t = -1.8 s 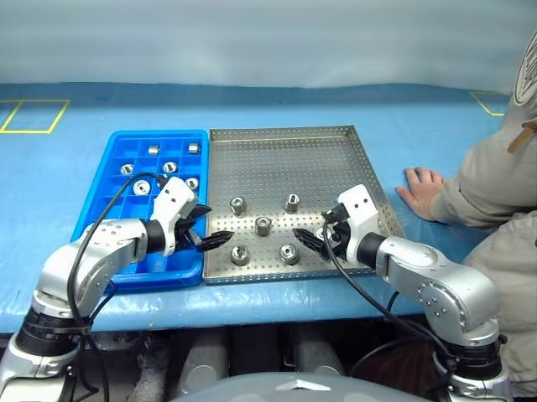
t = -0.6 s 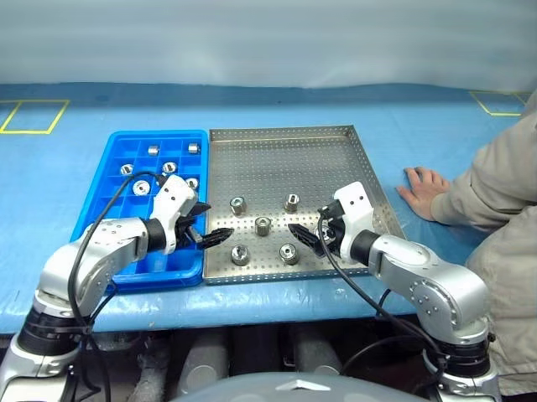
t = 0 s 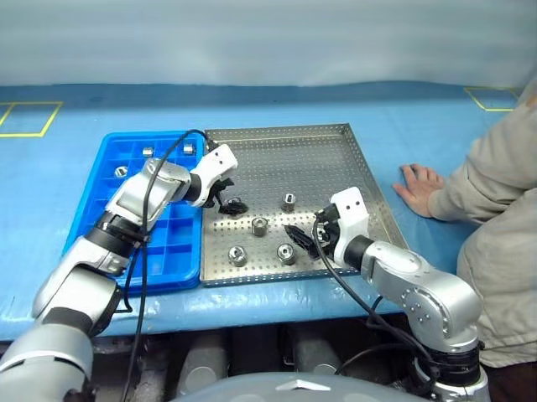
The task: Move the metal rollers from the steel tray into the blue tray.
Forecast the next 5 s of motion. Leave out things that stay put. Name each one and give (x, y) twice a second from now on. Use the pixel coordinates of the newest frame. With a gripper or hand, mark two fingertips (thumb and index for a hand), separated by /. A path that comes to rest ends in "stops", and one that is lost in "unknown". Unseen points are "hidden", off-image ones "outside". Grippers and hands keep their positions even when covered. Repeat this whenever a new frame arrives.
metal roller: (235, 206) (232, 210) (216, 174) (134, 191) (113, 201) (108, 209) (104, 215) (103, 215) (107, 214) hidden hidden
metal roller: (259, 226) (255, 226) (254, 226) (269, 225) (268, 224) (264, 224) (260, 224) (261, 224) (204, 179) hidden hidden
metal roller: (289, 202) (284, 201) (282, 201) hidden hidden hidden (288, 200) (288, 200) (290, 200) (295, 201) (299, 202)
metal roller: (320, 233) (315, 232) (314, 232) (328, 233) (327, 233) (322, 231) (318, 230) (318, 230) hidden hidden (334, 234)
left gripper: (234, 183)/(248, 208) (232, 202)/(239, 215) (220, 169)/(227, 176) (126, 180)/(143, 177) (152, 190)/(171, 192) (208, 199)/(227, 210) (254, 211)/(271, 230) (256, 219)/(265, 232) (196, 176)/(214, 182) (186, 166)/(214, 171) (176, 157)/(213, 161)
right gripper: (284, 226)/(315, 213) (285, 229)/(317, 218) (283, 224)/(314, 214) (248, 233)/(275, 208) (255, 235)/(284, 211) (273, 236)/(304, 216) (287, 237)/(319, 219) (284, 238)/(316, 220) (264, 234)/(294, 211) (260, 236)/(288, 212) (257, 239)/(282, 214)
human hand: (394, 184)/(404, 166) (386, 182)/(394, 162) (384, 180)/(393, 162) (404, 191)/(414, 172) (402, 190)/(413, 171) (396, 186)/(405, 168) (390, 183)/(399, 165) (389, 183)/(398, 164) (393, 184)/(402, 166) (399, 188)/(409, 169) (405, 191)/(416, 173)

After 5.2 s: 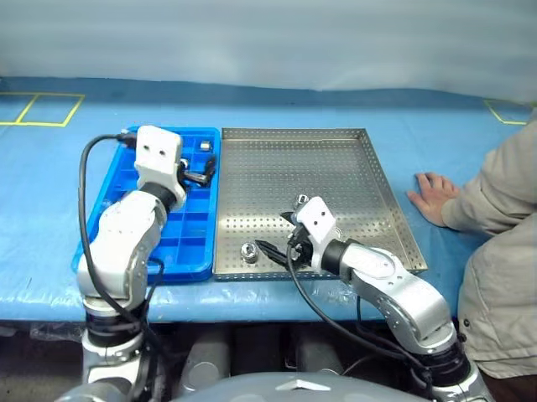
metal roller: hidden (105, 214) (103, 216) (103, 215) (114, 209) (132, 199) (133, 199) (119, 206) (104, 214) (97, 218) (103, 215)
metal roller: hidden hidden hidden hidden hidden (152, 220) (157, 219) hidden (130, 234) (127, 236) hidden
metal roller: (249, 252) (241, 253) (237, 251) (224, 236) (165, 197) (113, 243) hidden (102, 259) (90, 269) (85, 275) (90, 270)
metal roller: (301, 203) (291, 201) (288, 200) (288, 200) (296, 202) (310, 204) (310, 204) (301, 202) (289, 200) (284, 199) (251, 186)
metal roller: (334, 234) hidden hidden hidden hidden (340, 236) (340, 236) hidden (318, 229) (316, 229) hidden
left gripper: (172, 153)/(213, 157) (230, 217)/(244, 246) (238, 237)/(243, 263) (224, 229)/(230, 241) (156, 194)/(176, 196) (99, 237)/(128, 233) (81, 238)/(137, 223) (180, 161)/(220, 166) (261, 178)/(283, 194) (282, 190)/(299, 201) (247, 180)/(262, 185)
right gripper: (255, 240)/(280, 214) (275, 241)/(303, 220) (277, 240)/(307, 220) (270, 238)/(299, 218) (245, 243)/(269, 214) (228, 251)/(248, 218) (232, 252)/(252, 219) (267, 238)/(294, 213) (284, 236)/(316, 217) (286, 234)/(319, 216) (275, 232)/(306, 212)
human hand: (408, 193)/(419, 174) (395, 185)/(405, 167) (390, 183)/(399, 164) (391, 183)/(400, 164) (401, 189)/(411, 170) (419, 198)/(430, 180) (420, 198)/(430, 180) (406, 192)/(416, 173) (391, 183)/(401, 164) (386, 180)/(394, 161) (391, 183)/(400, 164)

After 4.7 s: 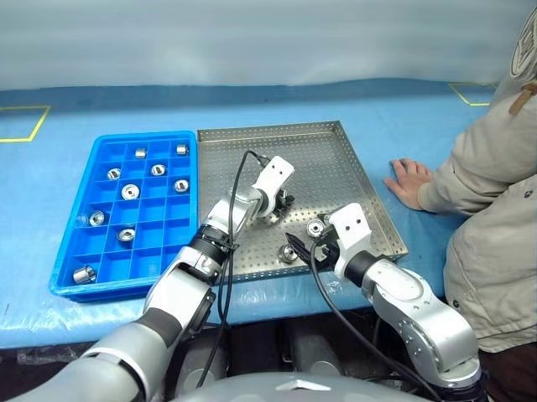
metal roller: (96, 219) (108, 212) (119, 205) (118, 206) (115, 208) (103, 215) (95, 221) (92, 222) (90, 223) (109, 212) (117, 207)
metal roller: (84, 276) (94, 267) (104, 258) (102, 259) (99, 261) (89, 271) (83, 278) (80, 280) (79, 281) (94, 267) (102, 260)
metal roller: (282, 198) (230, 178) (182, 167) hidden hidden (155, 209) (153, 210) (150, 211) (149, 212) (163, 205) hidden
metal roller: (315, 229) hidden (332, 233) (331, 232) (327, 232) (319, 230) (313, 228) (310, 225) (290, 198) (224, 178) (200, 200)
metal roller: (288, 253) (294, 255) (303, 256) (302, 256) (298, 256) (292, 254) (287, 252) (286, 252) (285, 252) (297, 254) (303, 255)
left gripper: (281, 191)/(294, 199) (225, 173)/(241, 177) (173, 165)/(192, 166) (164, 174)/(197, 174) (196, 166)/(236, 171) (267, 189)/(293, 207) (301, 209)/(320, 231) (307, 215)/(320, 231) (286, 192)/(297, 204) (217, 173)/(235, 178) (191, 195)/(211, 199)
right gripper: (286, 234)/(319, 216) (267, 231)/(297, 210) (248, 231)/(274, 205) (252, 232)/(280, 208) (276, 235)/(306, 214) (307, 242)/(341, 227) (317, 244)/(354, 232) (313, 241)/(350, 228) (308, 232)/(345, 218) (272, 226)/(302, 204) (260, 230)/(287, 206)
human hand: (385, 179)/(393, 161) (395, 185)/(404, 166) (407, 191)/(417, 173) (406, 190)/(415, 172) (402, 188)/(412, 170) (390, 182)/(399, 164) (382, 178)/(390, 159) (380, 177)/(387, 158) (378, 176)/(386, 157) (395, 185)/(405, 166) (413, 180)/(414, 165)

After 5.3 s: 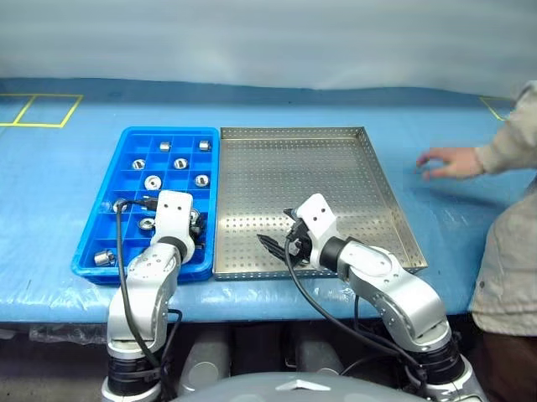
metal roller: (120, 206) (122, 204) (104, 215) (104, 214) (103, 215) (109, 212) (110, 212) (110, 211) (133, 199) (167, 185) (184, 179)
metal roller: (147, 224) (149, 223) (134, 232) (133, 232) (132, 232) (136, 229) (137, 229) (137, 229) (158, 219) (188, 207) (202, 202)
metal roller: (104, 258) (107, 256) (91, 269) (91, 269) (90, 270) (95, 266) (96, 266) (96, 266) (116, 248) (146, 230) (163, 222)
metal roller: hidden (176, 200) (161, 206) (161, 205) (160, 206) (164, 203) (165, 203) (166, 203) (186, 197) hidden (232, 187)
metal roller: (193, 219) hidden hidden hidden hidden hidden (190, 232) hidden (212, 226) hidden hidden
metal roller: (306, 255) (309, 255) (293, 254) (278, 217) (289, 202) (294, 202) (295, 200) (294, 198) (239, 186) (209, 211) (210, 230)
left gripper: (184, 214)/(203, 218) (207, 178)/(248, 187) (225, 179)/(262, 197) (221, 186)/(257, 203) (216, 185)/(254, 200) (218, 196)/(254, 209) (227, 211)/(260, 230) (226, 210)/(259, 228) (183, 214)/(224, 223) (152, 231)/(197, 236) (158, 223)/(202, 229)
right gripper: (258, 234)/(284, 210) (273, 237)/(301, 215) (293, 250)/(325, 232) (284, 253)/(315, 237) (285, 242)/(315, 229) (286, 195)/(305, 182) (284, 197)/(300, 184) (284, 199)/(298, 188) (231, 192)/(245, 178) (203, 218)/(217, 203) (209, 221)/(229, 203)
human hand: (423, 175)/(418, 162) (376, 254)/(357, 239) (304, 212)/(292, 208) (283, 226)/(267, 211) (362, 197)/(344, 178) (409, 189)/(406, 163) (409, 189)/(408, 163) (410, 189)/(408, 163) (438, 205)/(437, 178) (478, 236)/(482, 206) (503, 226)/(504, 198)

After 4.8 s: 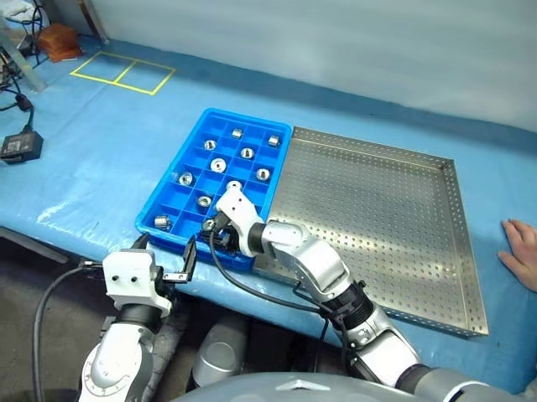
metal roller: (185, 179) (181, 180) (137, 200) (113, 211) (114, 210) (115, 210) (116, 209) (113, 210) (120, 207) (135, 199) (170, 186)
metal roller: (204, 202) (200, 202) (161, 219) hidden (135, 235) (183, 187) (276, 207) (271, 210) (278, 214) (241, 192) (207, 187)
metal roller: (163, 222) hidden (95, 267) (98, 265) (99, 264) (99, 263) (100, 263) (98, 264) (104, 260) hidden hidden
metal roller: (234, 187) (229, 187) hidden hidden hidden (170, 203) (171, 203) (169, 203) (175, 201) (188, 197) (196, 194)
metal roller: hidden (243, 220) hidden hidden hidden hidden hidden hidden hidden hidden (216, 226)
metal roller: (210, 226) (209, 235) hidden hidden hidden hidden hidden hidden (164, 258) (175, 251) (203, 240)
left gripper: (148, 234)/(194, 235) (172, 207)/(215, 219) (202, 192)/(241, 211) (213, 196)/(249, 214) (215, 204)/(251, 220) (216, 200)/(252, 218) (219, 199)/(254, 219) (216, 200)/(252, 218) (206, 216)/(242, 226) (169, 219)/(210, 222) (138, 229)/(184, 227)
right gripper: (201, 234)/(218, 218) (220, 202)/(245, 182) (256, 195)/(286, 179) (277, 203)/(308, 189) (279, 206)/(310, 193) (277, 207)/(308, 195) (276, 203)/(306, 193) (274, 202)/(302, 194) (258, 209)/(279, 199) (228, 194)/(247, 182) (199, 195)/(217, 179)
human hand: (499, 254)/(504, 222) (509, 184)/(504, 161) (301, 171)/(292, 154) (141, 220)/(131, 196) (136, 248)/(122, 229) (184, 194)/(171, 182) (284, 207)/(266, 209) (414, 168)/(405, 160) outside outside outside

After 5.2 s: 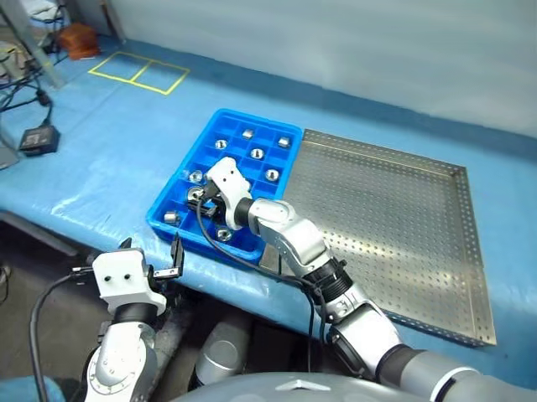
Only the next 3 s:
metal roller: (196, 177) hidden (232, 170) (231, 170) (230, 169) (190, 178) (128, 204)
metal roller: (196, 196) (208, 195) (222, 193) (230, 195) (240, 195) (206, 202) (153, 223)
metal roller: (172, 218) (206, 203) (205, 204) (204, 204) (203, 204) hidden (100, 260)
metal roller: hidden (279, 185) (277, 185) hidden hidden (237, 187) (181, 201)
metal roller: hidden hidden hidden hidden (284, 221) (251, 219) hidden
metal roller: (224, 234) (253, 229) (252, 229) (251, 229) (250, 229) (219, 234) hidden
left gripper: (130, 238)/(177, 233) (136, 239)/(185, 227) (143, 224)/(190, 223) (149, 221)/(195, 222) (156, 217)/(200, 221) (176, 179)/(216, 193) (207, 181)/(242, 200)
right gripper: (188, 203)/(206, 187) (201, 203)/(218, 186) (214, 200)/(231, 184) (217, 198)/(238, 180) (220, 194)/(247, 172) (270, 193)/(300, 176) (292, 205)/(319, 200)

